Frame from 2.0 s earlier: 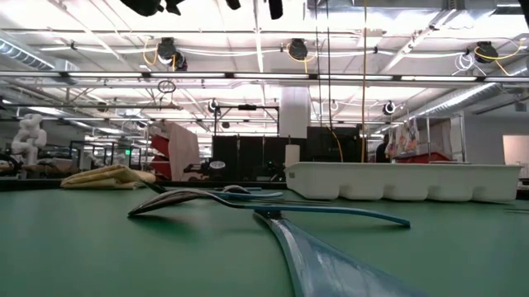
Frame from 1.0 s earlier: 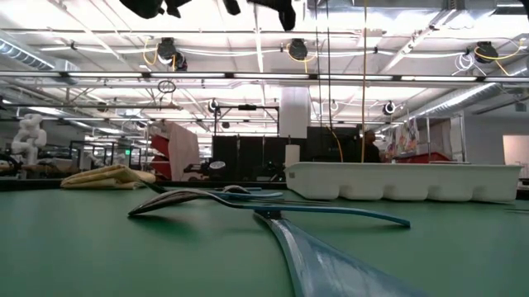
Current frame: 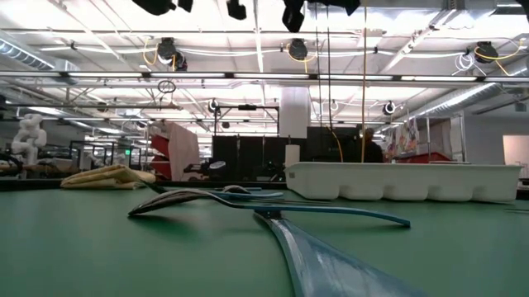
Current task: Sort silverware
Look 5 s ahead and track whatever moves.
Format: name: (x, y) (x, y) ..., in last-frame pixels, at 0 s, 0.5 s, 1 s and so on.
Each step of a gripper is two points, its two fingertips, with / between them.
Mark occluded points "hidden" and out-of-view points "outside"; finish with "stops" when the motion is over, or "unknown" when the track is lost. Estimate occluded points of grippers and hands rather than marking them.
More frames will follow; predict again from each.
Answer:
robot's left gripper: outside outside outside outside outside outside outside outside (259, 1)/(259, 1) (267, 12)/(267, 12) (272, 10)/(272, 10)
robot's right gripper: outside outside/(273, 8) outside/(274, 13) outside/(279, 2) outside/(276, 3) outside outside/(280, 17) outside/(283, 9) outside outside outside/(285, 7)

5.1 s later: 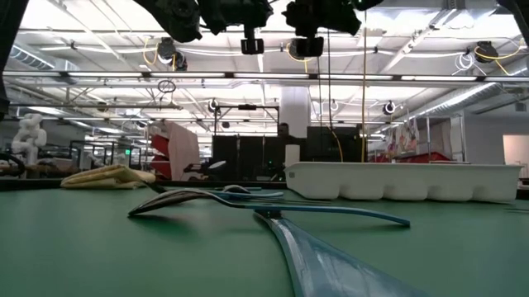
metal fork: hidden hidden hidden hidden (293, 25) (309, 41) (336, 74) (336, 92) (317, 130) hidden hidden
robot's left gripper: (272, 9)/(272, 9) (276, 15)/(276, 15) (280, 18)/(280, 18) (297, 17)/(297, 6) (298, 26)/(297, 11) (285, 50)/(285, 36) (252, 2)/outside outside outside outside outside
robot's right gripper: outside/(283, 9) outside (281, 3)/(281, 3) (287, 23)/(287, 23) (294, 28)/(294, 28) (314, 41)/(314, 41) (336, 76)/(336, 76) (335, 93)/(335, 93) (316, 128)/(316, 128) (308, 154)/(308, 154) (316, 162)/(316, 162)

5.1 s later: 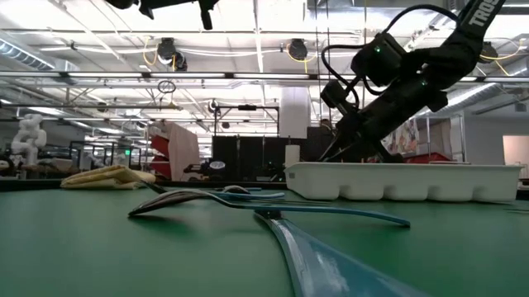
robot's left gripper: outside outside outside outside outside (216, 6)/outside (179, 91)/(177, 81) (194, 162)/(193, 157) (192, 190)/(190, 187) (199, 178)/(197, 169) (201, 195)/(200, 189)
robot's right gripper: (317, 163)/(317, 163) (317, 163)/(317, 163) (315, 160)/(315, 160) (312, 157)/(316, 162) (294, 75)/(297, 85) (456, 64)/(456, 74) (487, 82)/(486, 104) (525, 84)/(516, 107) (522, 85)/(513, 107) (514, 87)/(505, 108) (514, 87)/(506, 108)

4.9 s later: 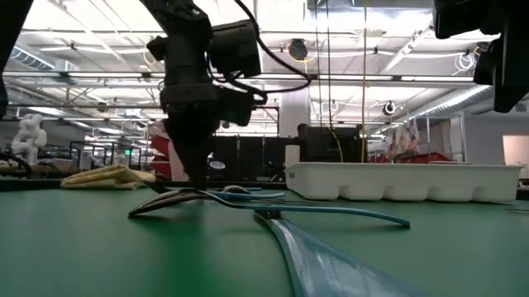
blue-handled knife: (215, 192) (221, 192) (222, 191) (237, 160) (277, 117) (308, 123) (326, 143) (337, 154) (345, 161) hidden hidden
robot's left gripper: (202, 191)/(201, 185) (202, 203)/(200, 200) (200, 208)/(199, 208) (199, 163)/(199, 163) (273, 109)/(273, 109) (314, 111)/(314, 111) (326, 150)/(326, 151) (342, 156)/(342, 156) (348, 165)/(348, 165) (350, 163)/(348, 165) (328, 157)/(325, 161)
robot's right gripper: (514, 87)/(506, 108) (520, 98)/(511, 117) (521, 98)/(512, 117) outside/(520, 117) outside outside (520, 48)/(520, 60) (500, 51)/(500, 63) (502, 53)/(502, 65) (503, 53)/(502, 64) (491, 55)/(492, 66)

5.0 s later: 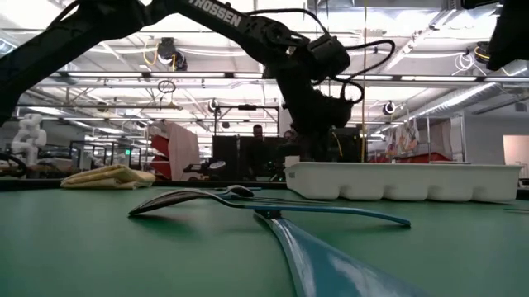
blue-handled spoon: hidden hidden hidden hidden hidden hidden (521, 219) (412, 68) (374, 11) (383, 3) hidden
robot's left gripper: (328, 157)/(325, 161) (288, 110)/(288, 111) (250, 82)/(250, 80) (215, 42)/(212, 37) (181, 72)/(180, 67) (161, 80)/(160, 76) (161, 76)/(161, 73) (176, 78)/(176, 76) outside outside outside
robot's right gripper: (491, 55)/(492, 66) (413, 97)/(418, 100) (353, 123)/(358, 131) (465, 102)/(453, 112) outside outside outside (410, 65)/(410, 65) outside outside outside

